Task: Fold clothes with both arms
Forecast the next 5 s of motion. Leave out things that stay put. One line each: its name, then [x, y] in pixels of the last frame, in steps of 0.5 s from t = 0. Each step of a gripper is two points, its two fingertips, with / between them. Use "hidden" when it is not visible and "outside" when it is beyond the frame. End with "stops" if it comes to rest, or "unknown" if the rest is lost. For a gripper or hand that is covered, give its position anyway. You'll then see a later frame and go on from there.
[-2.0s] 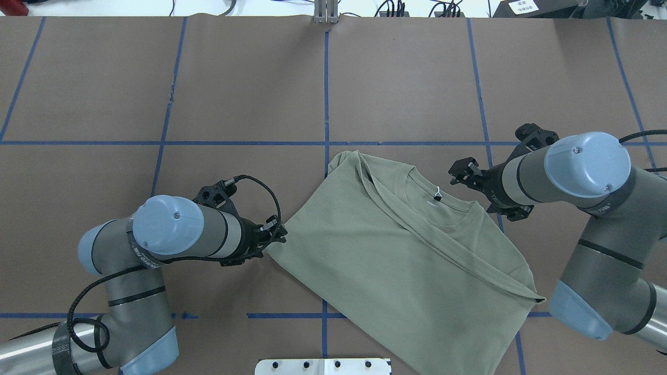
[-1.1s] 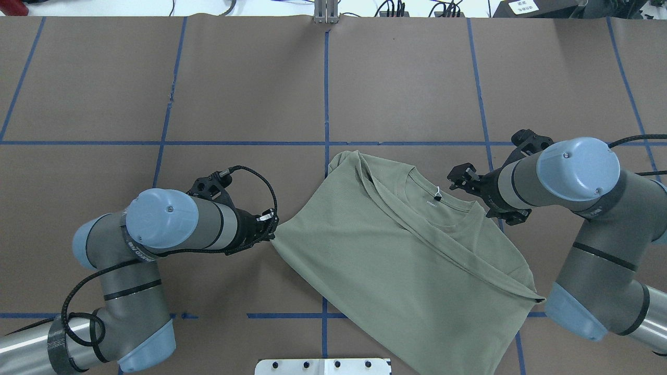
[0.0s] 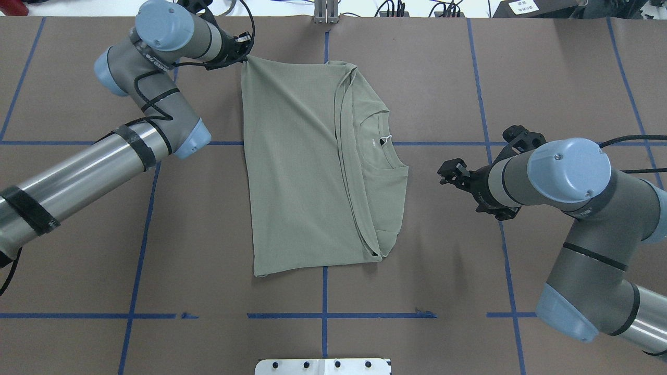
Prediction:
robot's left gripper: [245, 59]/[246, 58] [249, 47]/[249, 47] [242, 48]/[249, 45] [216, 71]/[234, 62] [203, 83]/[220, 75] [196, 85]/[214, 76] [193, 86]/[210, 77] [191, 86]/[209, 78] [195, 82]/[214, 72] stops
robot's right gripper: [444, 181]/[477, 206] [438, 177]/[471, 202] [417, 185]/[450, 208] [367, 214]/[406, 224] [348, 232]/[387, 223] [349, 240]/[385, 222] [345, 245]/[379, 225] [369, 236]/[401, 215] [411, 234]/[444, 212] [371, 215]/[406, 196] [351, 191]/[385, 176]

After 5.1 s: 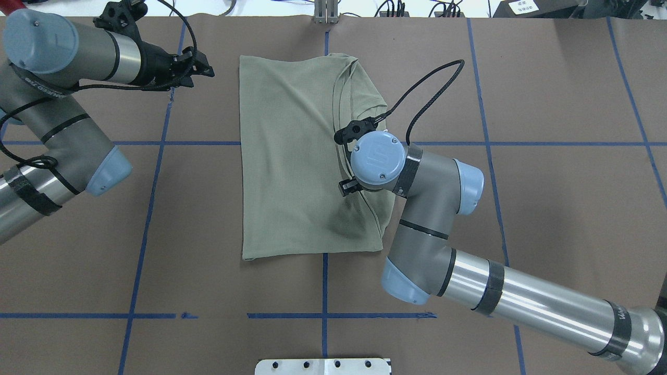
olive green t-shirt: [314, 157] [314, 157] [314, 157] [314, 157] [314, 157] [314, 157] [314, 157] [317, 163] [327, 180] [334, 191] [335, 193]
robot's left gripper: [194, 82]/[213, 73] [196, 83]/[215, 73] [194, 85]/[214, 75] [194, 86]/[214, 76] [194, 86]/[214, 76] [194, 87]/[214, 76] [195, 89]/[215, 78] [207, 100]/[225, 88] [260, 189]/[278, 174] [273, 245]/[291, 229] [266, 278]/[285, 261]
robot's right gripper: [355, 188]/[389, 173] [400, 166]/[433, 150] [375, 148]/[411, 138] [346, 171]/[383, 185] [351, 202]/[380, 226] [358, 215]/[382, 236] [372, 222]/[378, 227] [378, 226]/[380, 228] [390, 256]/[392, 258] [397, 264]/[399, 266] [396, 267]/[398, 269]

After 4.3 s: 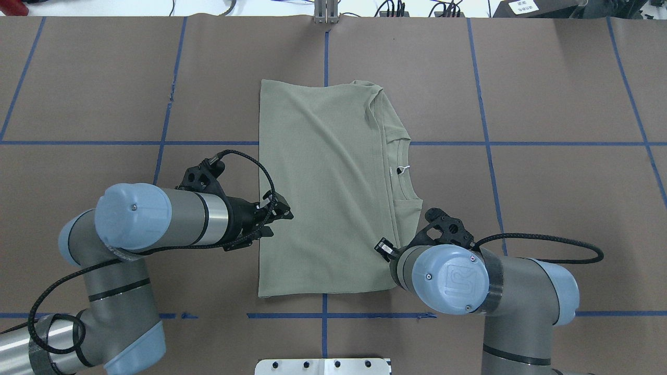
olive green t-shirt: [333, 191] [334, 192] [335, 194] [336, 195] [336, 196] [337, 199] [341, 212] [348, 222] [348, 191] [349, 178] [348, 170]
robot's left gripper: [272, 228]/[290, 212] [268, 263]/[287, 246] [264, 291]/[282, 275] [256, 302]/[275, 286] [260, 307]/[275, 294] [268, 302]/[269, 301] [265, 306]/[265, 306] [275, 317]/[275, 316] [269, 232]/[270, 231] [273, 156]/[274, 156] [277, 124]/[278, 124]
robot's right gripper: [395, 262]/[397, 264] [396, 266]/[398, 268] [396, 267]/[398, 269] [397, 268]/[399, 270] [397, 270]/[399, 272] [397, 271]/[399, 273] [394, 294]/[396, 296] [398, 307]/[400, 309] [406, 239]/[408, 241] [402, 175]/[404, 177] [394, 139]/[396, 140]

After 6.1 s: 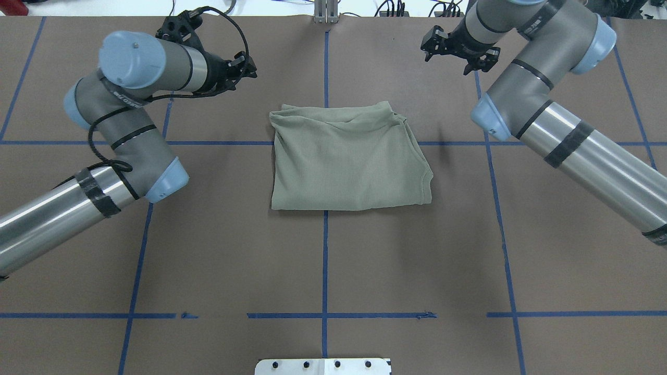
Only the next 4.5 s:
robot's left gripper: [234, 85]/[253, 74] [144, 98]/[166, 97] [32, 118]/[55, 125] outside outside outside outside stops
robot's right gripper: [430, 60]/[465, 72] [530, 72]/[565, 78] [648, 131]/outside outside outside outside outside stops

